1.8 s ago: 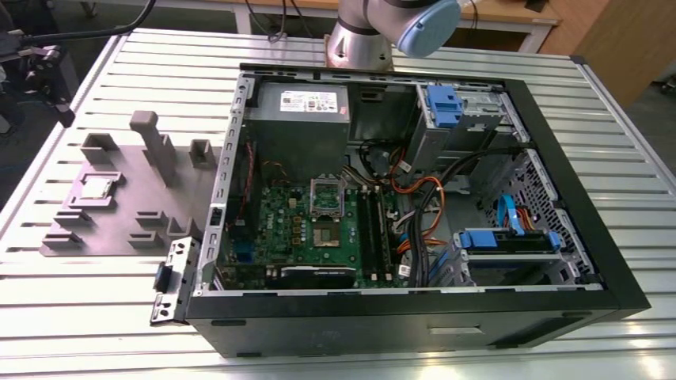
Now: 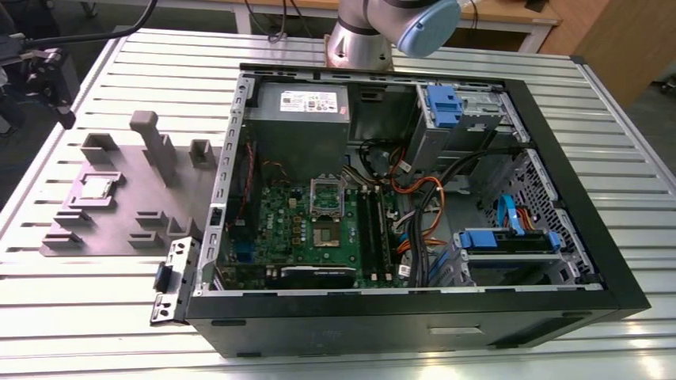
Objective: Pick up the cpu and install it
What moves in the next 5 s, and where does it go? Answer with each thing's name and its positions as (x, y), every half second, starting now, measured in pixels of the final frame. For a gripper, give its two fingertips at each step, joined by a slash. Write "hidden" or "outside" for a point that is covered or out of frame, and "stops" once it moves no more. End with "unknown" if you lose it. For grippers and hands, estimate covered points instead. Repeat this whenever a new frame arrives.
gripper: (76, 132)/(31, 132) (78, 136)/(34, 136) (81, 142)/(37, 142) (86, 147)/(43, 148) (89, 151)/(46, 152) (93, 155)/(51, 157) (95, 160)/(54, 163) (98, 165)/(57, 167) (102, 169)/(61, 171) (105, 173)/(65, 175) (108, 177)/(68, 180)

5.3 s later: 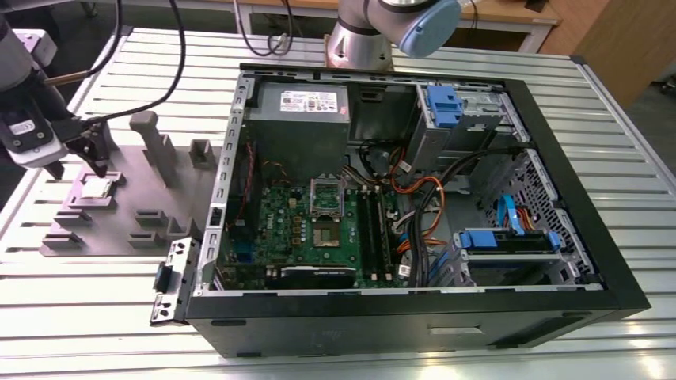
gripper: (109, 180)/(70, 182) (112, 183)/(73, 185) (113, 185)/(75, 187) (115, 187)/(77, 189) (116, 189)/(79, 190) (118, 190)/(81, 192) stops

